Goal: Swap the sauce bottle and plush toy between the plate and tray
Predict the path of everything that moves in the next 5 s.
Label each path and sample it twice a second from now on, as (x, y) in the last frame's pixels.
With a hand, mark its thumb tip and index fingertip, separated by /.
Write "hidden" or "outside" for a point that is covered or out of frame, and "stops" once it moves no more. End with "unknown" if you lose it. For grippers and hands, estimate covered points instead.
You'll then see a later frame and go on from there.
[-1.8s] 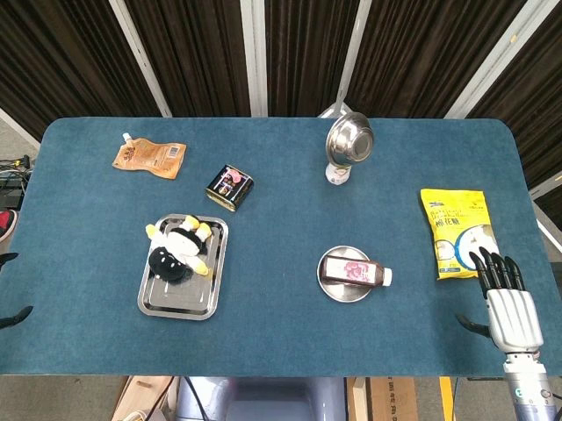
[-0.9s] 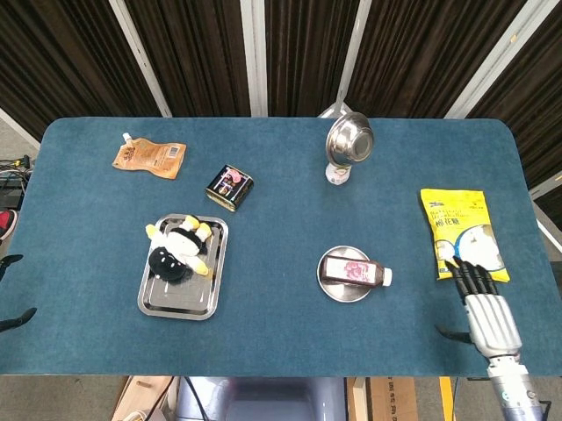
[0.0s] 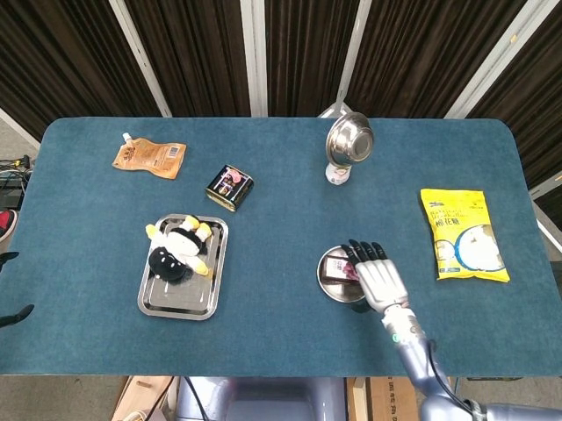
dark sauce bottle with white cap: (355, 272) (355, 272) (355, 271) (351, 269) (325, 253) (284, 238) (277, 239) stops
left robot hand: (33, 305)/(18, 253) (30, 303)/(13, 252) (31, 303)/(15, 253) (33, 305)/(18, 253) (34, 305)/(20, 254) (26, 302)/(11, 251) (29, 301)/(14, 251) (54, 303)/(47, 249) (123, 283)/(131, 229) (167, 276)/(179, 228) (191, 268)/(203, 230)
right robot hand: (352, 307)/(342, 246) (342, 294)/(334, 239) (346, 288)/(342, 246) (342, 285)/(340, 249) (319, 269)/(315, 230) (280, 253)/(273, 214) (281, 259)/(266, 208) (366, 278)/(356, 215) (439, 310)/(445, 246) (441, 316)/(450, 253) (444, 317)/(457, 254)

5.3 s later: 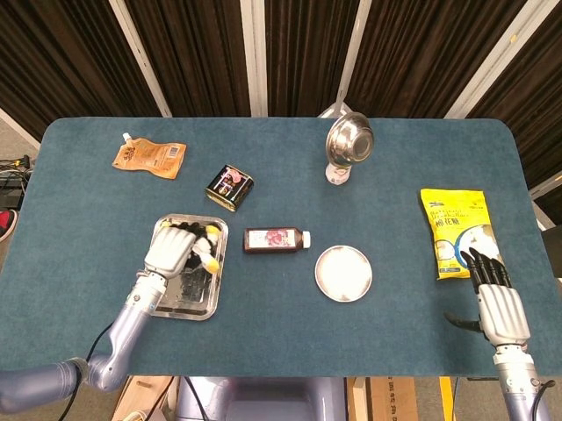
dark sauce bottle with white cap: (276, 239) (276, 239) (276, 239) (276, 239) (276, 239) (276, 239) (279, 237) (267, 229) (202, 239) (190, 252) (187, 257)
black and white plush toy: (188, 249) (248, 284) (271, 293) stops
left robot hand: (195, 262)/(205, 232) (244, 303)/(264, 276) (266, 314)/(288, 278) (262, 297)/(279, 251) (253, 267)/(263, 214) (271, 264)/(282, 221) (276, 255)/(288, 219) (260, 248)/(274, 211) (197, 257)/(211, 220) (185, 267)/(200, 232) (172, 265)/(190, 219)
right robot hand: (445, 315)/(461, 252) (450, 313)/(468, 250) (454, 314)/(472, 251) (457, 317)/(472, 254) (457, 317)/(472, 256) (460, 315)/(477, 255) (459, 313)/(478, 252) (456, 312)/(475, 253) stops

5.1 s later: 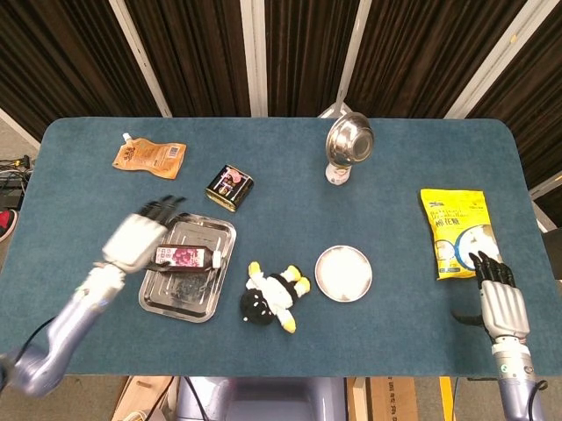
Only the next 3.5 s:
black and white plush toy: (274, 296) (274, 296) (274, 296) (276, 298) (279, 299) (297, 285) (329, 267) (340, 270)
left robot hand: (169, 264)/(188, 215) (74, 283)/(74, 230) (74, 292)/(72, 238) (69, 290)/(64, 237) (63, 288)/(56, 236) stops
right robot hand: (452, 314)/(470, 253) (357, 319)/(341, 255) (295, 350)/(261, 296) (284, 337)/(255, 290) (282, 319)/(259, 279) (301, 304)/(282, 265) (334, 284)/(316, 241) (350, 284)/(328, 232)

